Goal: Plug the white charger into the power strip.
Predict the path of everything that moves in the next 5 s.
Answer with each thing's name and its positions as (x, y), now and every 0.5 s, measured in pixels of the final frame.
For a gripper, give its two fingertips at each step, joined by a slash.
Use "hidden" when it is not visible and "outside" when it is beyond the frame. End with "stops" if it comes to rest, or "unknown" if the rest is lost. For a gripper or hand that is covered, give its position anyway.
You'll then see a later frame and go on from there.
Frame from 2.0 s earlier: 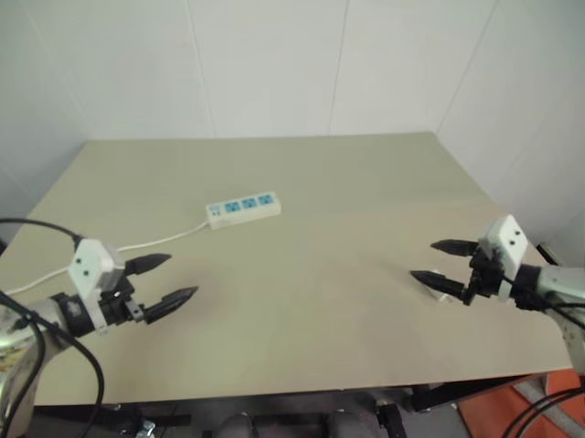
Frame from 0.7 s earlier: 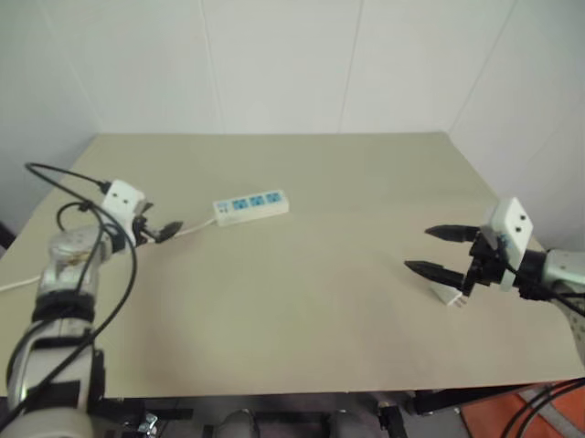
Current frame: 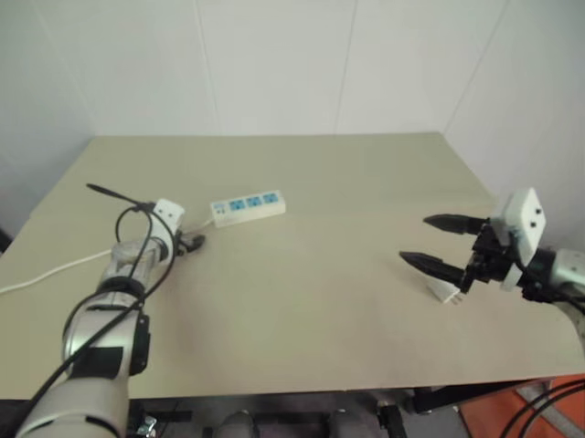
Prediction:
white power strip with blue sockets: (248, 208) (248, 208) (249, 208) (250, 208) (257, 210) (262, 224) (262, 229) stops
left gripper: (181, 224)/(205, 237) (185, 219)/(201, 228) (189, 213)/(198, 218) (186, 222)/(189, 225) (197, 232)/(202, 235) (221, 257)/(226, 261) (235, 236)/(239, 240) (246, 222)/(252, 228) (245, 221)/(260, 235) (245, 221)/(265, 242) (238, 232)/(260, 254)
right gripper: (422, 220)/(399, 254) (423, 217)/(399, 251) (424, 215)/(399, 248) (423, 214)/(399, 248) (431, 217)/(404, 250) (425, 214)/(399, 246) (419, 213)/(395, 246) (415, 213)/(392, 246) (413, 214)/(389, 247) stops

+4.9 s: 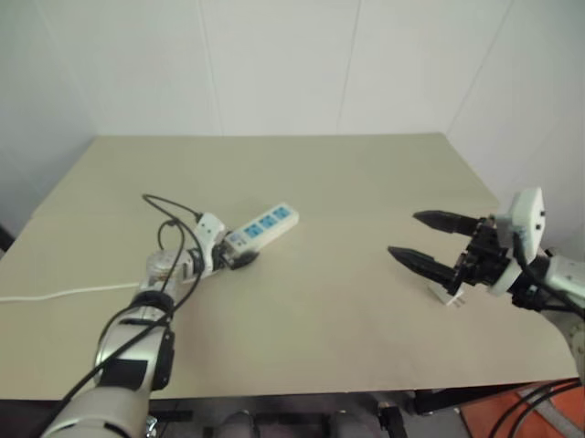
white power strip with blue sockets: (262, 231) (263, 232) (265, 233) (297, 268) (323, 297) (321, 299) (320, 301) (320, 301) (319, 301) stops
white charger: (447, 291) (447, 291) (447, 291) (447, 291) (447, 291) (447, 291) (447, 291) (447, 291) (445, 290) (443, 288) (434, 281)
left gripper: (238, 232)/(260, 254) (238, 233)/(260, 253) (240, 235)/(261, 252) (268, 259)/(280, 286) (291, 280)/(296, 314) (289, 281)/(295, 315) (287, 282)/(294, 316) (286, 283)/(293, 318) (284, 284)/(291, 318) stops
right gripper: (412, 215)/(387, 248) (415, 214)/(388, 246) (414, 209)/(388, 243) (421, 207)/(396, 241) (430, 206)/(404, 238) (433, 231)/(416, 253) (435, 256)/(429, 268) (429, 269)/(425, 279) (424, 281)/(419, 292) (420, 279)/(414, 291) (418, 272)/(413, 283)

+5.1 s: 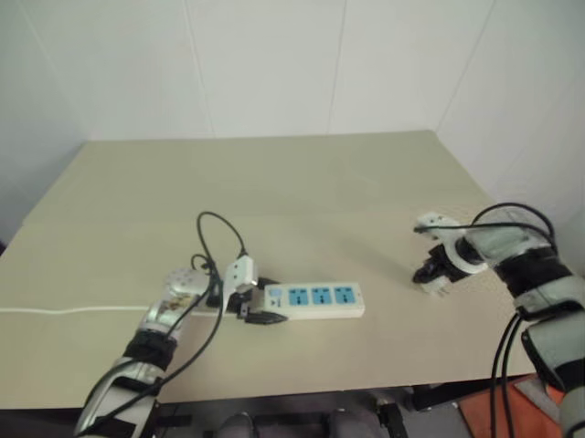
white power strip with blue sockets: (314, 300) (312, 299) (310, 299) (308, 300) (306, 301) (305, 302) stops
white charger: (432, 279) (327, 222) (288, 268) (285, 277) (285, 279) (286, 281) (284, 281) (282, 283) (283, 286) (284, 289) (289, 289)
left gripper: (281, 284)/(288, 318) (278, 283)/(286, 318) (276, 282)/(283, 317) (274, 283)/(282, 317) (272, 284)/(279, 319) (271, 285)/(279, 320) (269, 285)/(277, 321) (269, 286)/(277, 321) (269, 287)/(277, 322) stops
right gripper: (418, 271)/(412, 281) (320, 209)/(312, 221) (280, 254)/(272, 269) (277, 262)/(270, 278) (277, 264)/(270, 281) (278, 266)/(272, 283) (276, 266)/(270, 284) (274, 268)/(267, 286) (276, 271)/(270, 289) (277, 276)/(272, 294) (282, 276)/(278, 294)

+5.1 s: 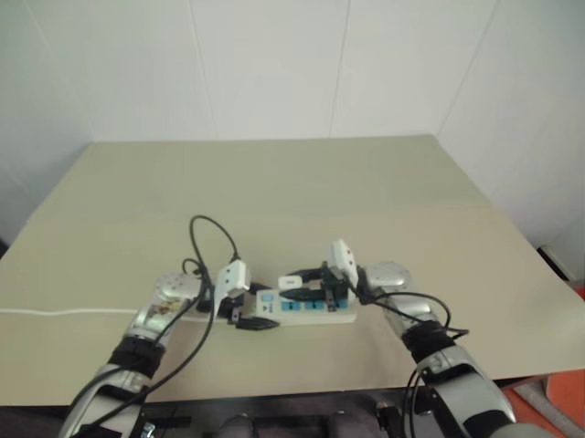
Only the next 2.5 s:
left gripper: (272, 289)/(280, 324) (271, 290)/(279, 325) (269, 290)/(277, 326) (267, 289)/(273, 327) (252, 284)/(255, 324) (228, 278)/(227, 318)
right gripper: (283, 276)/(279, 294) (283, 278)/(278, 296) (283, 277)/(279, 300) (302, 271)/(299, 307) (342, 259)/(338, 294) (373, 247)/(367, 284)

